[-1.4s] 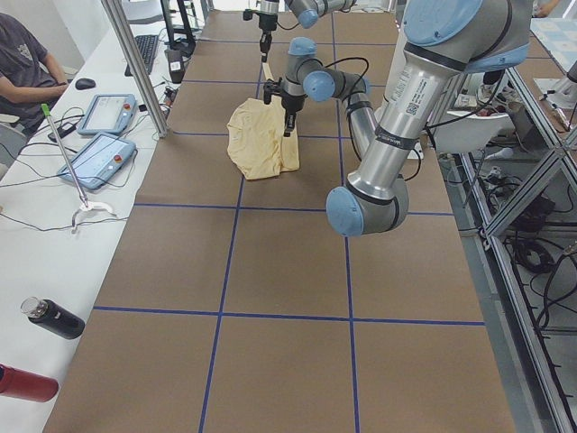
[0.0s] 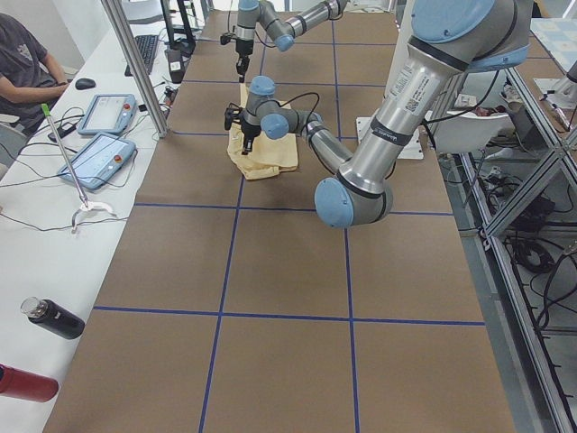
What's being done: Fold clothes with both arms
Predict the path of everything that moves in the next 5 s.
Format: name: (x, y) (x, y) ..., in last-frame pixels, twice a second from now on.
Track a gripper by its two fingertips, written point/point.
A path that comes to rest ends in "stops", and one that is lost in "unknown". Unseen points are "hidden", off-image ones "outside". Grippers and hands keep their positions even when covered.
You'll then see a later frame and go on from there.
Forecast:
robot's left gripper: (245, 154)/(245, 154) (241, 163)/(241, 162) (241, 164)/(241, 164) (239, 167)/(239, 167) (238, 164)/(238, 163) (238, 163)/(239, 152) (240, 155)/(242, 138) stops
robot's right gripper: (242, 83)/(242, 83) (242, 91)/(242, 91) (242, 95)/(242, 95) (242, 96)/(242, 96) (241, 96)/(241, 96) (239, 97)/(242, 93) (250, 92)/(254, 87) (271, 96)/(276, 91) (285, 106)/(289, 100) (288, 109)/(292, 103) (289, 109)/(291, 106)

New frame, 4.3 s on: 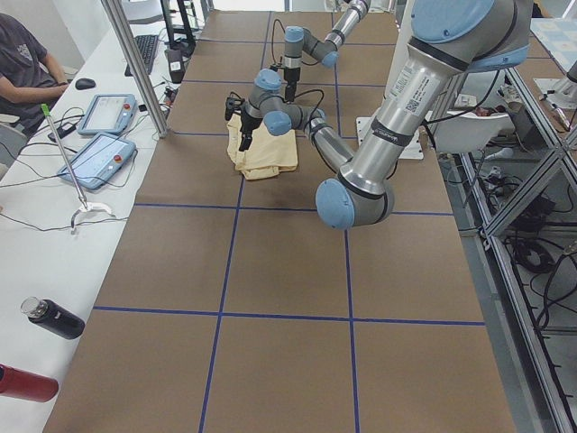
pale yellow T-shirt: (262, 139) (262, 139) (265, 137) (276, 129) (286, 121) (298, 115) (312, 112) stops
robot's left gripper: (241, 151)/(242, 133) (241, 151)/(242, 134) (241, 152)/(242, 135) (241, 152)/(243, 134) (243, 150)/(244, 132) (244, 151)/(245, 134) (245, 152)/(246, 135) (266, 145)/(266, 128) (301, 136)/(300, 117) (309, 145)/(308, 126) (314, 148)/(313, 132)
robot's right gripper: (288, 108)/(292, 103) (289, 109)/(291, 104) (290, 108)/(290, 107) (294, 103)/(294, 103) (313, 91)/(313, 90) (342, 82)/(342, 82) (357, 81)/(357, 81) (331, 79)/(335, 75) (297, 68)/(304, 67) (292, 66)/(299, 66) (291, 65)/(298, 65)

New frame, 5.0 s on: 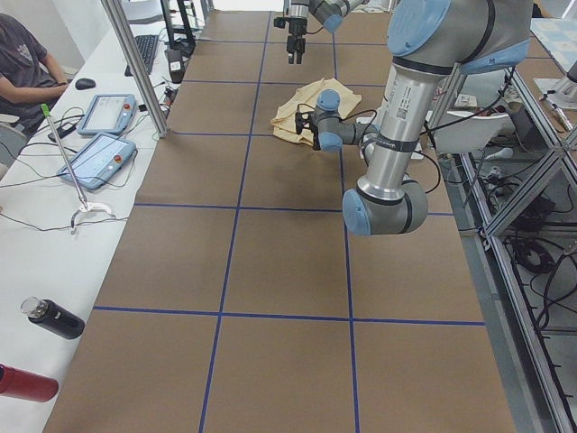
pale yellow T-shirt: (316, 111) (316, 111) (316, 111) (311, 113) (307, 116) (303, 119) (294, 123) (285, 128) (279, 131) stops
robot's left gripper: (314, 148)/(313, 132) (317, 146)/(316, 136) (317, 146)/(316, 138) (317, 143)/(317, 142) (307, 142)/(307, 142) (280, 143)/(280, 143) (251, 146)/(251, 146) (233, 143)/(233, 142) (228, 144)/(229, 139) (236, 151)/(237, 133) (249, 150)/(250, 130)
robot's right gripper: (291, 65)/(298, 65) (291, 65)/(298, 65) (290, 66)/(298, 66) (290, 66)/(298, 66) (290, 66)/(297, 66) (289, 67)/(296, 66) (286, 66)/(294, 66) (284, 67)/(292, 66) (283, 69)/(290, 68) (290, 82)/(295, 79) (303, 104)/(303, 94)

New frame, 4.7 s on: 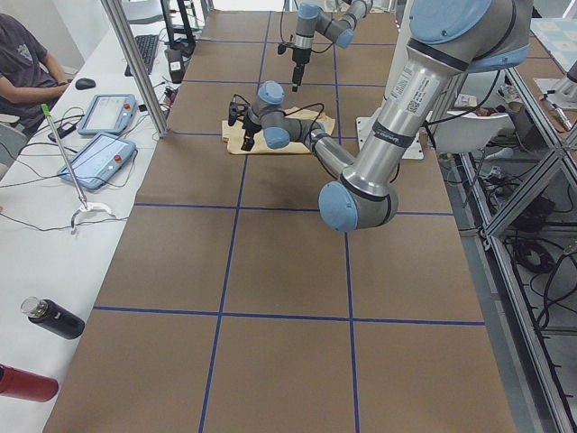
robot's left gripper: (243, 149)/(244, 130) (251, 150)/(252, 130) stops
robot's right gripper: (294, 93)/(298, 87) (310, 109)/(307, 98) (315, 116)/(310, 103) (316, 118)/(311, 105) (317, 119)/(312, 106) (316, 118)/(311, 105) (313, 116)/(308, 103) (311, 109)/(306, 96) (303, 103)/(298, 91) (287, 109)/(282, 96) (281, 120)/(276, 107)

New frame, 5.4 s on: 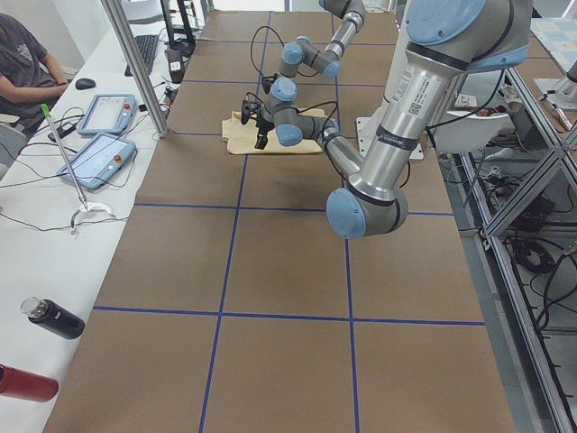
robot's left gripper: (256, 148)/(257, 128) (257, 147)/(258, 128) (257, 147)/(259, 128) (258, 147)/(259, 127) (258, 145)/(259, 126) (258, 142)/(259, 122) (257, 137)/(259, 117) (259, 136)/(260, 116) (292, 137)/(287, 118) (321, 143)/(313, 125) (329, 151)/(321, 136)
robot's right gripper: (280, 119)/(276, 107) (281, 117)/(276, 105) (279, 114)/(275, 102) (278, 110)/(273, 98) (274, 106)/(270, 93) (263, 102)/(258, 89) (249, 109)/(246, 96) (250, 107)/(246, 95) (270, 94)/(267, 85) (281, 86)/(280, 79) (283, 86)/(282, 79)

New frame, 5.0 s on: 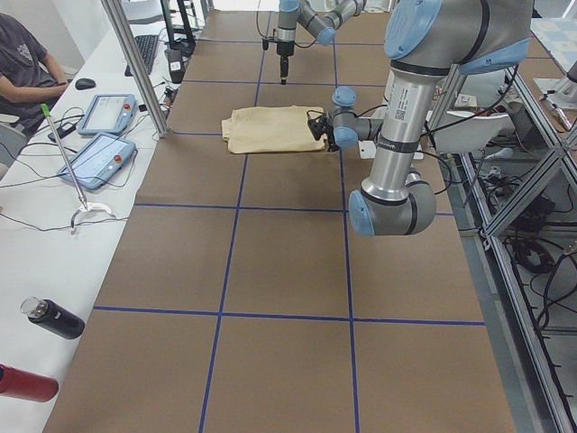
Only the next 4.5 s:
robot's left gripper: (329, 151)/(321, 136) (328, 150)/(321, 138) (327, 149)/(322, 139) (327, 150)/(322, 140) (325, 149)/(322, 143) (323, 146)/(323, 146) (321, 142)/(321, 142) stops
robot's right gripper: (283, 86)/(282, 79) (283, 86)/(282, 79) (283, 86)/(283, 79) (283, 86)/(283, 79) (283, 86)/(283, 79) (283, 86)/(283, 79) (288, 89)/(291, 83) (301, 104)/(309, 97) (317, 113)/(325, 104) (322, 118)/(330, 108)

